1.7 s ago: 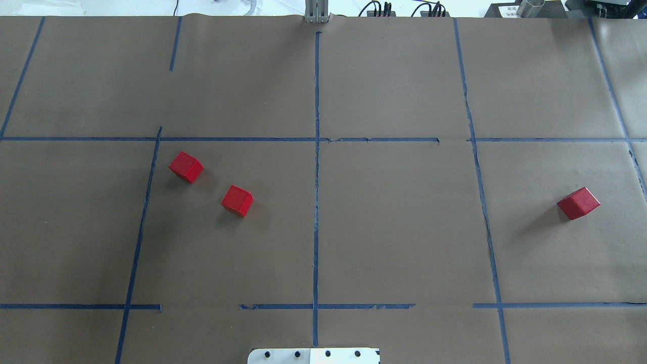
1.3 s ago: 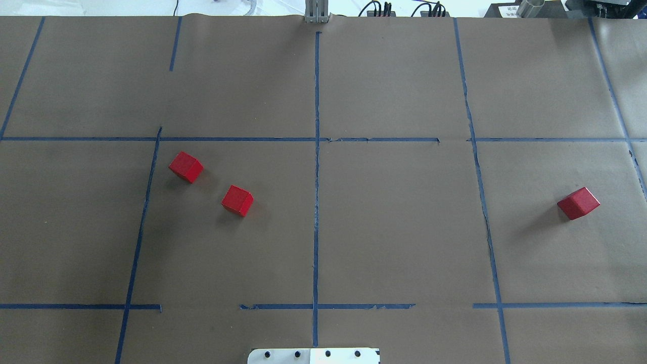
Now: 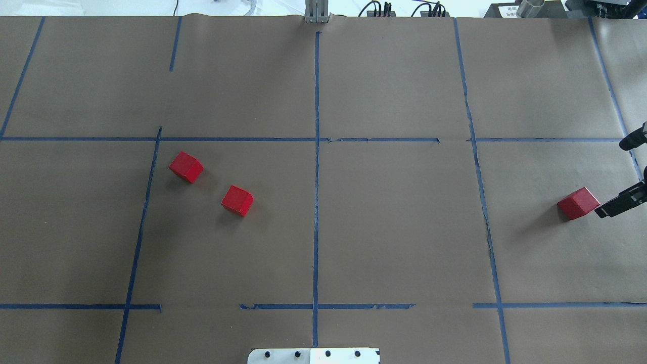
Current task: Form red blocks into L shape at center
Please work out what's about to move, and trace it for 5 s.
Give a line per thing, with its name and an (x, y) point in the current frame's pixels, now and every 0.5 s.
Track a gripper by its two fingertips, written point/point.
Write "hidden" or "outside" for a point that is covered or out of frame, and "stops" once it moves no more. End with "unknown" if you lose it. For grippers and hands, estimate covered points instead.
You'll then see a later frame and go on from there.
red block: (578, 203) (578, 203) (578, 203) (576, 202) (572, 201) (546, 195) (484, 195) (373, 212) (323, 219) (317, 223) (316, 226)
robot's right gripper: (601, 214)/(630, 197) (579, 210)/(607, 194) (571, 208)/(598, 192) (568, 213)/(594, 197) (567, 212)/(587, 200) (520, 196)/(538, 189) (417, 207)/(438, 206) (339, 217)/(362, 218) (308, 217)/(330, 219) (303, 224)/(325, 225) (306, 227)/(328, 228)

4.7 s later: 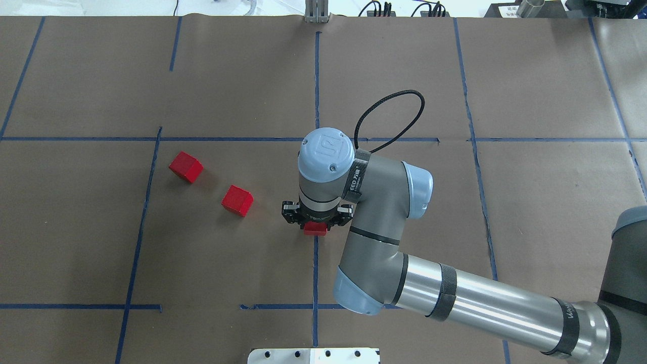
robot's left gripper: outside outside outside outside outside outside (63, 147)/(93, 163) (169, 179)/(204, 196) (210, 205)/(244, 218) (219, 197)/(251, 210) (220, 196)/(252, 209)
robot's right gripper: (304, 225)/(326, 226) (306, 227)/(329, 228) (306, 229)/(329, 229) (306, 230)/(328, 230) (297, 225)/(336, 224) (329, 211)/(369, 213) (366, 219)/(408, 221) (373, 222)/(414, 224) stops

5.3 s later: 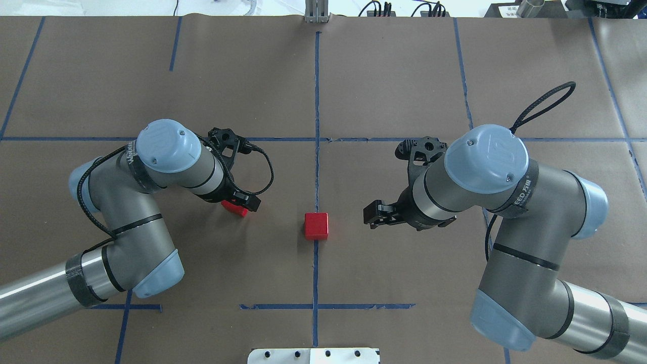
red block: (237, 202) (260, 200) (283, 198) (306, 196) (311, 202) (314, 207) stops
robot's left gripper: (227, 194)/(253, 205) (239, 188)/(259, 196) (275, 176)/(297, 179) (296, 192)/(318, 191) (302, 202)/(324, 201) (303, 205)/(326, 204) (304, 208)/(325, 207) (305, 208)/(327, 208) (304, 209)/(326, 209) (300, 209)/(333, 209) (293, 198)/(330, 197)
robot's right gripper: (373, 225)/(415, 226) (373, 225)/(415, 227) (394, 215)/(436, 219) (406, 210)/(448, 215) stops

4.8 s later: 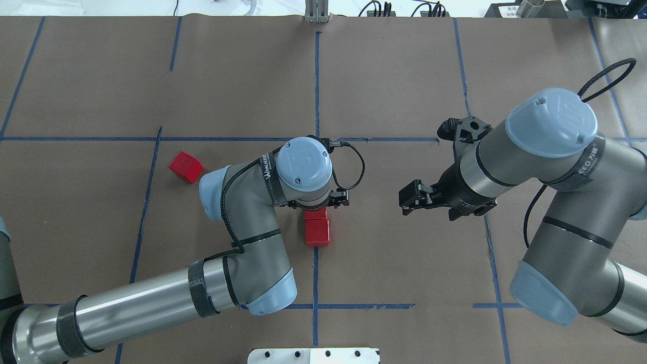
red block: (186, 167) (186, 167) (186, 167) (186, 167) (186, 167) (186, 167) (185, 169) (185, 169) (185, 167) (212, 174) (240, 181)
robot's left gripper: (297, 205)/(335, 204) (261, 182)/(299, 185) (192, 144)/(227, 158) (151, 139)/(183, 156) (154, 143)/(185, 158) (166, 152)/(196, 165) (176, 163)/(205, 176) (179, 158)/(206, 171) (183, 158)/(201, 166) (195, 150)/(217, 153) (225, 179)/(244, 167)
robot's right gripper: (405, 211)/(448, 216) (413, 214)/(456, 218) (422, 217)/(465, 222) stops

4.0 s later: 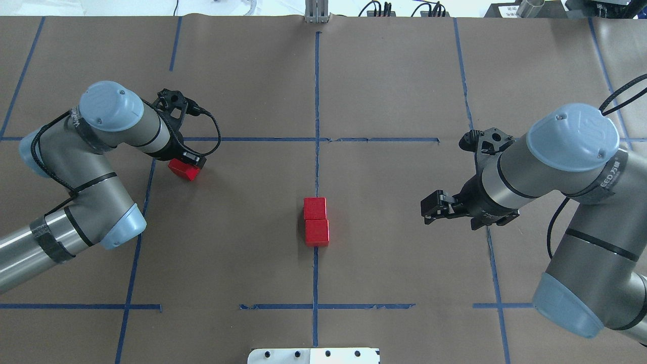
red block: (185, 167) (212, 174) (240, 181) (255, 194) (271, 209) (275, 215) (280, 212) (287, 210) stops
robot's left gripper: (183, 158)/(201, 166) (195, 150)/(217, 153) (225, 179)/(244, 167) (250, 207)/(261, 187) (259, 222)/(265, 200) (265, 227)/(267, 205) (272, 224)/(273, 202) (278, 223)/(278, 201) (281, 223)/(281, 201) stops

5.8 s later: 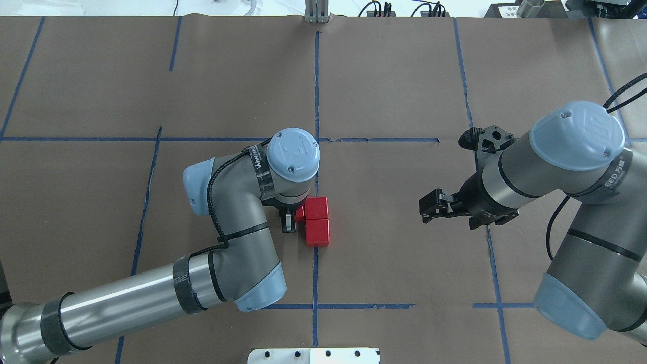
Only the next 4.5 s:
robot's left gripper: (287, 223)/(286, 201) (287, 230)/(287, 197) (289, 232)/(291, 194) (267, 237)/(282, 198) (202, 219)/(238, 186) (87, 196)/(138, 179) outside/(36, 174) outside outside outside
robot's right gripper: (425, 219)/(468, 224) (425, 219)/(467, 224) (425, 219)/(468, 224) (442, 206)/(485, 213) (496, 180)/(539, 188) (569, 164)/(611, 169) outside outside outside outside

